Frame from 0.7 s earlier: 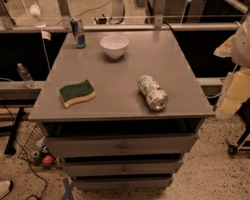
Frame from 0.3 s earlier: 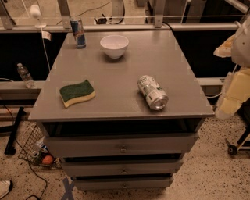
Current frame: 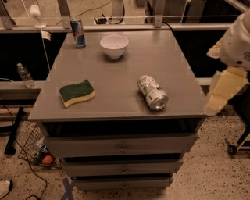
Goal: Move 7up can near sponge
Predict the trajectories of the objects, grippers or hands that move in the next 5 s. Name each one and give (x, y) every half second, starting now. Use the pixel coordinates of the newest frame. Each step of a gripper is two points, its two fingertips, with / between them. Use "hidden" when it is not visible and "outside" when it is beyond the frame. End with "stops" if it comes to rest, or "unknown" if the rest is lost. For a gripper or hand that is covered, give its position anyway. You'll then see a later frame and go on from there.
7up can: (153, 93) (153, 93) (153, 93) (153, 93) (153, 93) (151, 93) (147, 91) (140, 81) (137, 77) (131, 79) (116, 85)
robot gripper: (209, 114)/(208, 54) (176, 110)/(185, 64) (154, 108)/(169, 71) (143, 107)/(161, 77) (140, 109)/(161, 83) (140, 109)/(158, 90) (140, 104)/(152, 90) (137, 93)/(145, 80) (136, 89)/(142, 76) (132, 92)/(137, 78) (121, 100)/(122, 84)

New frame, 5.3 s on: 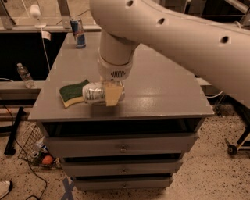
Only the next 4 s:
7up can: (104, 93) (94, 96) (93, 95) (98, 91) (97, 91) (98, 93) (102, 99) (104, 103) (102, 99)
robot gripper: (111, 105)/(111, 90) (103, 107)/(101, 92) (103, 105)/(100, 90) (106, 101)/(103, 87) (105, 102)/(102, 87) (106, 104)/(101, 84) (111, 112)/(100, 77) (115, 111)/(104, 75) (128, 109)/(115, 71)

